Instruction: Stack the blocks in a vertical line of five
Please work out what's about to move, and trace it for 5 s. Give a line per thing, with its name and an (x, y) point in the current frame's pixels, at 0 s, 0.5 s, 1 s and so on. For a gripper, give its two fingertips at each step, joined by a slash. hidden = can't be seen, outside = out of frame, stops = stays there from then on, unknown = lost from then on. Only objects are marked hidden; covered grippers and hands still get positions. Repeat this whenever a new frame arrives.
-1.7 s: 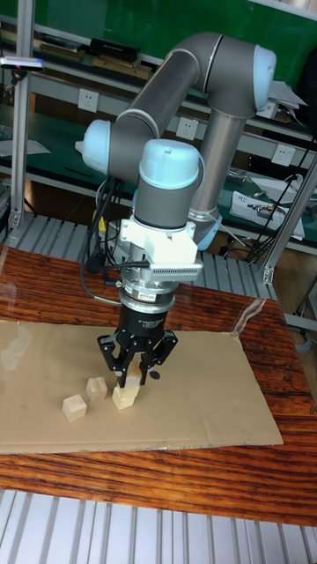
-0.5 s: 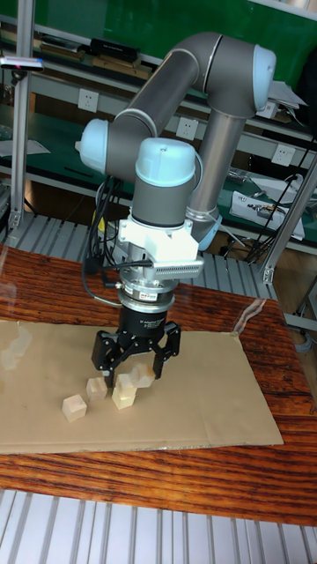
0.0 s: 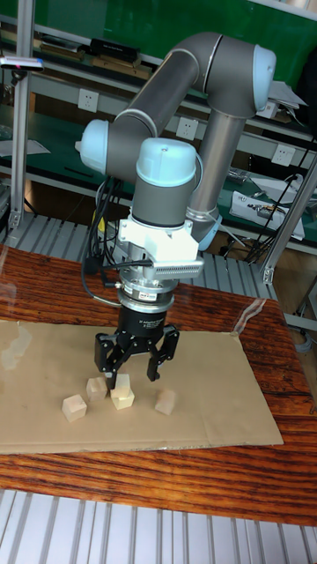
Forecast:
tan wooden block: (165, 402) (170, 405) stops
black two-finger gripper: (111, 388)/(152, 380) (110, 391)/(147, 384) (110, 392)/(143, 386) (111, 392)/(139, 386) (113, 394)/(143, 387) (115, 398)/(153, 389) (129, 401)/(167, 393) (151, 405)/(185, 400) (160, 406)/(191, 402) (160, 405)/(188, 402) (160, 405)/(186, 402)

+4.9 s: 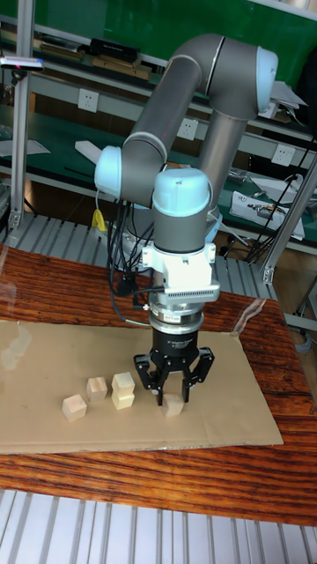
tan wooden block: (172, 405) (172, 404) (172, 404) (162, 381) (149, 370) (136, 370) (130, 372) (129, 375) stops
black two-finger gripper: (160, 405)/(186, 401) (162, 406)/(185, 403) (163, 407)/(184, 405) (154, 384)/(174, 382) (142, 373)/(163, 371) (130, 374)/(150, 371) (124, 375)/(145, 372) (123, 379)/(144, 375) (123, 381)/(144, 378) (124, 380)/(145, 377) (122, 379)/(143, 376)

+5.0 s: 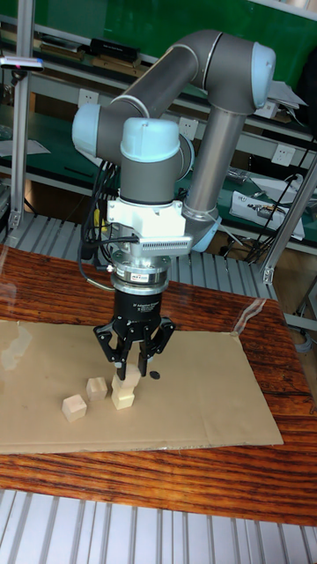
black two-finger gripper: (122, 379)/(143, 376) (121, 379)/(142, 375) (121, 378)/(142, 374) (122, 380)/(143, 375) (120, 381)/(147, 374) (113, 374)/(145, 366) (107, 362)/(137, 354) (100, 350)/(129, 342) (91, 342)/(119, 334) (84, 346)/(114, 339) (79, 353)/(109, 347)

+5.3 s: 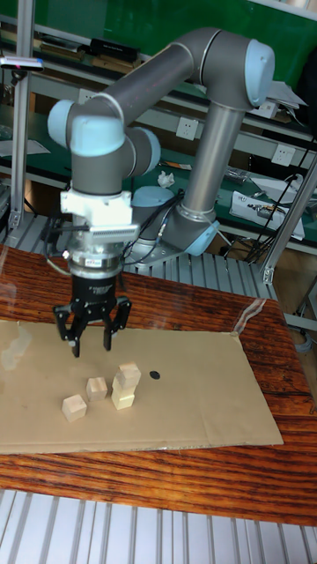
striped wooden block: (97, 389) (97, 389) (97, 389) (97, 389) (97, 389) (98, 389) (97, 377) (97, 357) (97, 338) (113, 337) (125, 342)
black two-finger gripper: (76, 356)/(107, 350) (79, 376)/(109, 369) (81, 384)/(108, 378) (83, 387)/(107, 382) (84, 389)/(106, 384) (85, 391)/(106, 386) (86, 379)/(106, 374) (86, 359)/(106, 355) (86, 339)/(106, 336) (102, 338)/(122, 335) (114, 342)/(135, 339)

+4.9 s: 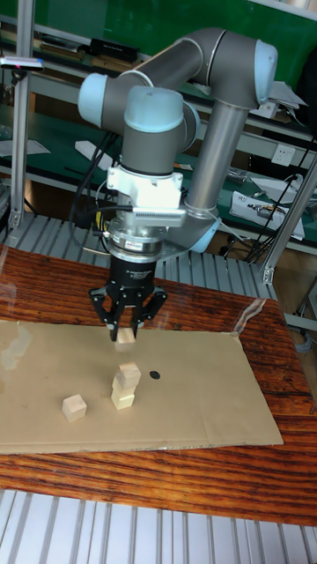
striped wooden block: (125, 340) (128, 349) (132, 358) (133, 363) stops
black two-finger gripper: (113, 340)/(134, 337) (117, 350)/(137, 346) (120, 359)/(140, 354) (122, 365)/(142, 359) (121, 365)/(141, 359) (120, 366)/(140, 359) (121, 367)/(140, 360) (120, 367)/(141, 360) (117, 367)/(144, 359) (114, 367)/(147, 358) (108, 359)/(142, 350)

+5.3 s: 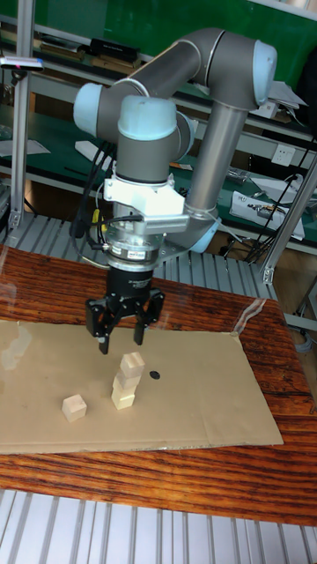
pinkish wooden block: (74, 408) (74, 408) (74, 408) (74, 408) (74, 408) (74, 408) (72, 405) (70, 402) (68, 393) (69, 365) (74, 355)
black two-finger gripper: (104, 353)/(138, 344) (83, 352)/(115, 342) (63, 381)/(98, 367) (64, 397)/(98, 381) (64, 414)/(98, 397) (64, 422)/(96, 404) (64, 418)/(92, 404) (65, 415)/(87, 404) (65, 407)/(84, 398) (64, 378)/(83, 371) (68, 367)/(88, 362)

